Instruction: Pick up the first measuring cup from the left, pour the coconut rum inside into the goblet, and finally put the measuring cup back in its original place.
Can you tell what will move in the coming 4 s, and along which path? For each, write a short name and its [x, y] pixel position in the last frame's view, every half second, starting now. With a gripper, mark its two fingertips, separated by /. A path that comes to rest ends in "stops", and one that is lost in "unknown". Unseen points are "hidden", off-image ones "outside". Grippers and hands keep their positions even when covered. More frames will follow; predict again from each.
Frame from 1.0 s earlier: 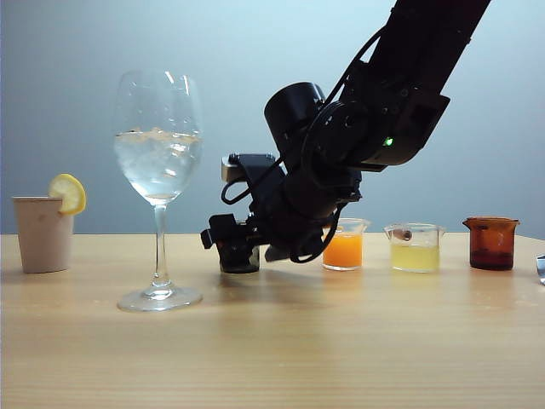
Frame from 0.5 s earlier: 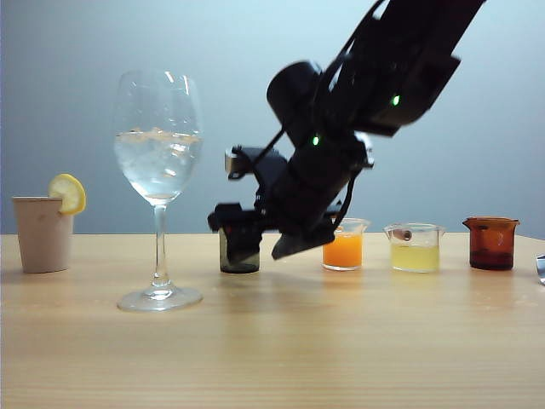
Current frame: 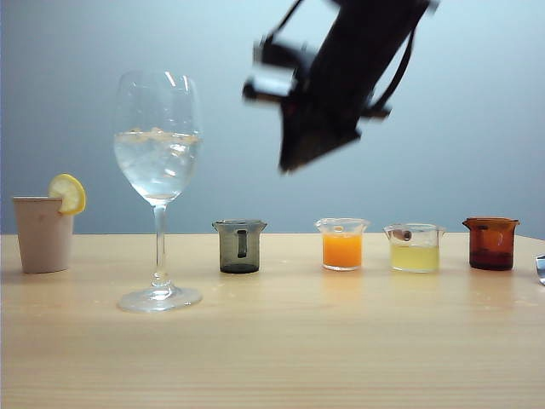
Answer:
robot's left gripper: outside outside outside [6, 22]/[6, 22] outside outside outside outside outside
robot's right gripper: [281, 171]/[288, 171] [326, 59]/[328, 60] outside outside [477, 20]/[480, 20] [479, 25]/[481, 26] [474, 26]/[476, 27] [474, 26]/[476, 27] outside

